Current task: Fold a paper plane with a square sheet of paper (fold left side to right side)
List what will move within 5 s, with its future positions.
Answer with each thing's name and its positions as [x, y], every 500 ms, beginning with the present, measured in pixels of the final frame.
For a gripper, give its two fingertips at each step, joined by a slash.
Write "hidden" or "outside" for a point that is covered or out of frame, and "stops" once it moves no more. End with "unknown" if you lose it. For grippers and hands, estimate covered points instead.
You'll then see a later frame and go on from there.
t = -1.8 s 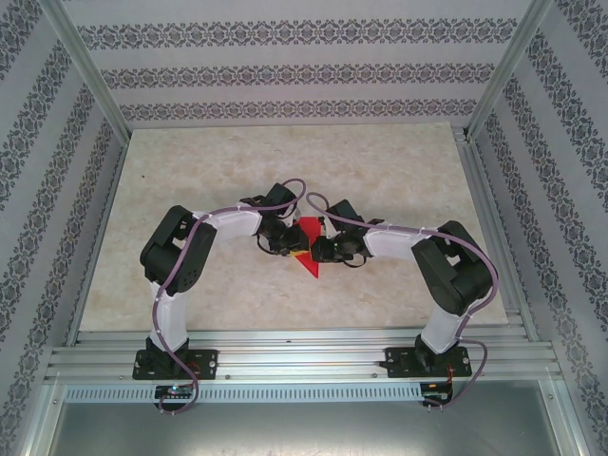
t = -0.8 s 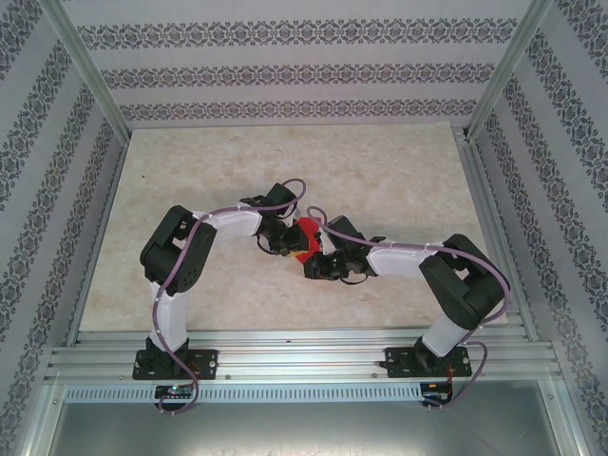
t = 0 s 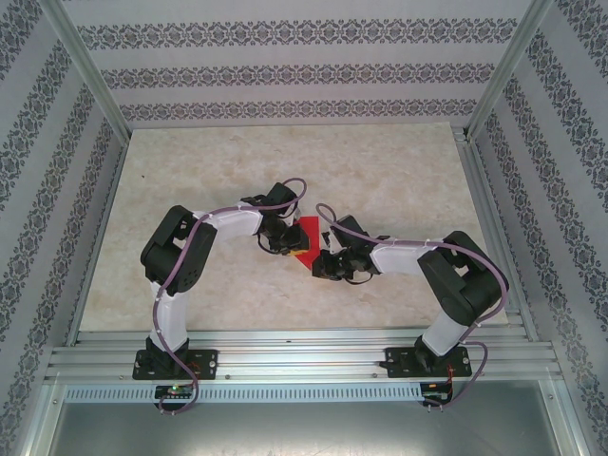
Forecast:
robot's left gripper: [301, 252]/[306, 251] [304, 242]/[310, 240] [310, 258]/[314, 257] [306, 260]/[310, 259] [298, 252]/[303, 251] [283, 239]/[289, 237] [273, 224]/[280, 222] [297, 249]/[302, 248] stops
robot's right gripper: [313, 275]/[315, 276] [313, 275]/[313, 275] [312, 275]/[312, 275] [312, 275]/[312, 275] [312, 274]/[312, 274] [311, 271]/[311, 271] [311, 271]/[311, 271] [312, 271]/[312, 271] [310, 265]/[310, 265] [308, 263]/[308, 263] [322, 275]/[322, 275]

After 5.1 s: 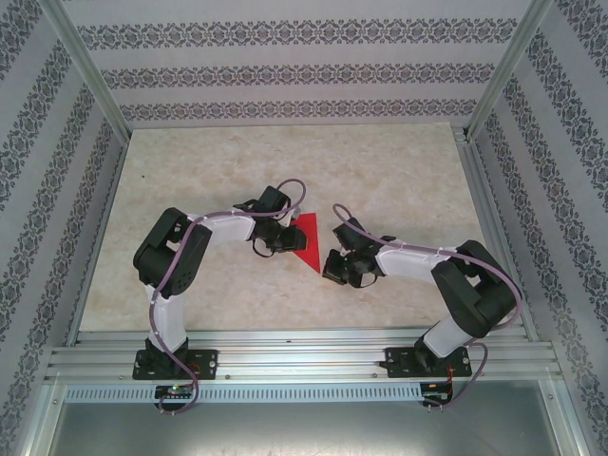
robot's left gripper: [298, 249]/[304, 248] [291, 231]/[303, 228] [275, 240]/[289, 233] [282, 244]/[294, 237] [289, 243]/[296, 239] [293, 241]/[295, 239] [297, 236]/[300, 234] [297, 236]/[300, 234] [282, 230]/[297, 221] [280, 237]/[290, 232] [297, 242]/[307, 236]
robot's right gripper: [326, 277]/[326, 277] [313, 238]/[315, 239] [310, 243]/[313, 244] [312, 243]/[315, 244] [312, 243]/[315, 244] [306, 248]/[319, 245] [307, 260]/[318, 254] [313, 257]/[315, 256] stops

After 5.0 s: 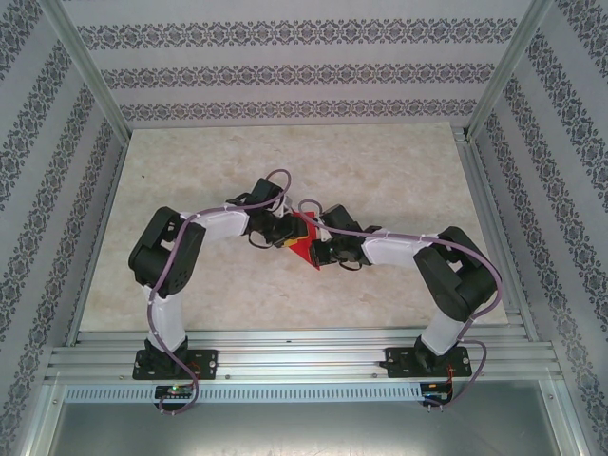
robot's right gripper: [312, 255]/[312, 255] [311, 254]/[317, 254] [312, 259]/[316, 258] [314, 259]/[314, 259] [313, 247]/[319, 248] [312, 228]/[318, 229] [311, 226]/[314, 227] [313, 227]/[313, 227] [313, 226]/[313, 226] [315, 224]/[316, 225] [316, 223]/[322, 225]

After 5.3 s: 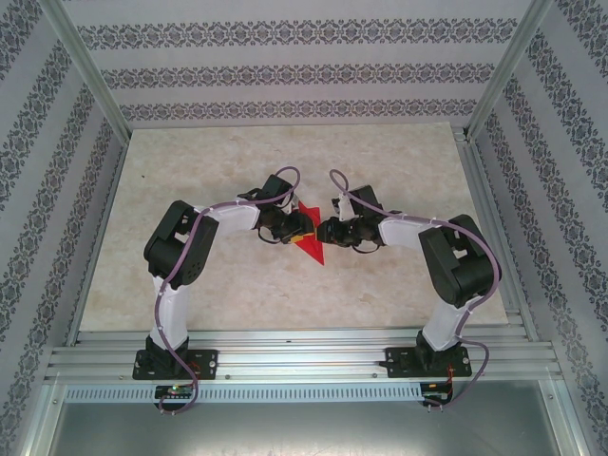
robot's right gripper: [316, 237]/[322, 239] [310, 244]/[317, 245] [311, 252]/[319, 252] [318, 252]/[318, 252] [315, 251]/[315, 251] [315, 252]/[317, 252] [316, 259]/[325, 257] [317, 258]/[324, 256] [317, 259]/[319, 259] [317, 260]/[317, 260] [320, 237]/[329, 238]

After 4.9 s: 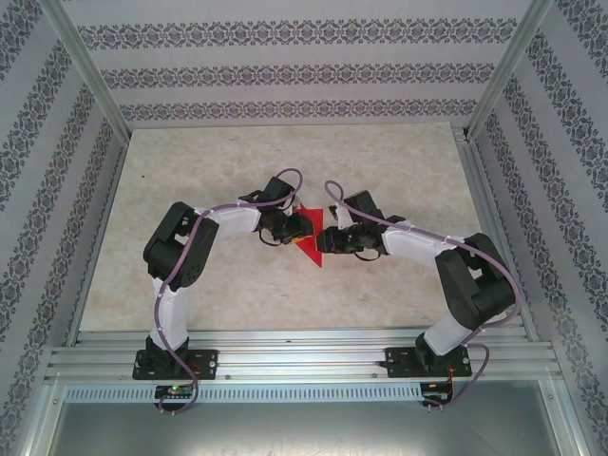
robot's left gripper: [302, 240]/[311, 236] [302, 240]/[311, 236] [302, 240]/[311, 236] [302, 240]/[311, 236] [302, 240]/[311, 236] [302, 240]/[311, 236] [302, 241]/[309, 237] [318, 236]/[322, 234] [316, 241]/[320, 239] stops
robot's right gripper: [317, 246]/[326, 247] [318, 226]/[325, 228] [318, 225]/[319, 225] [320, 226]/[320, 226] [319, 227]/[319, 227] [319, 229]/[319, 229] [319, 229]/[319, 229] [319, 229]/[319, 229] [319, 229]/[319, 229] [320, 222]/[326, 224] [321, 250]/[323, 251]

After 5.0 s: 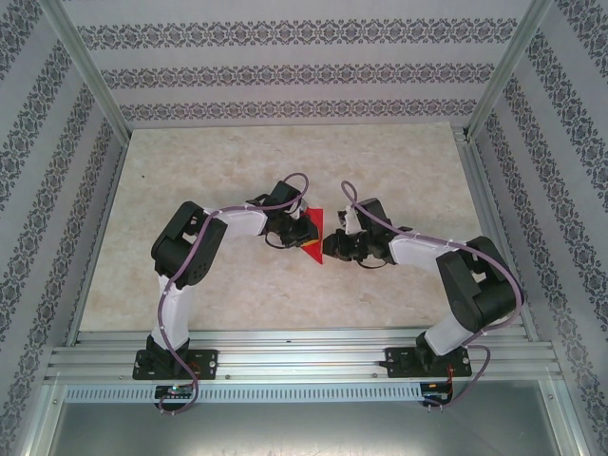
robot's left gripper: [314, 242]/[317, 241] [314, 242]/[317, 241] [314, 242]/[317, 241] [314, 242]/[317, 241] [314, 242]/[317, 241] [314, 243]/[317, 241] [313, 241]/[318, 239] [313, 236]/[319, 233] [310, 224]/[316, 221] [303, 210]/[310, 207] [288, 195]/[296, 191]
robot's right gripper: [321, 250]/[323, 251] [315, 255]/[317, 255] [318, 259]/[320, 260] [317, 267]/[319, 267] [316, 260]/[318, 261] stops

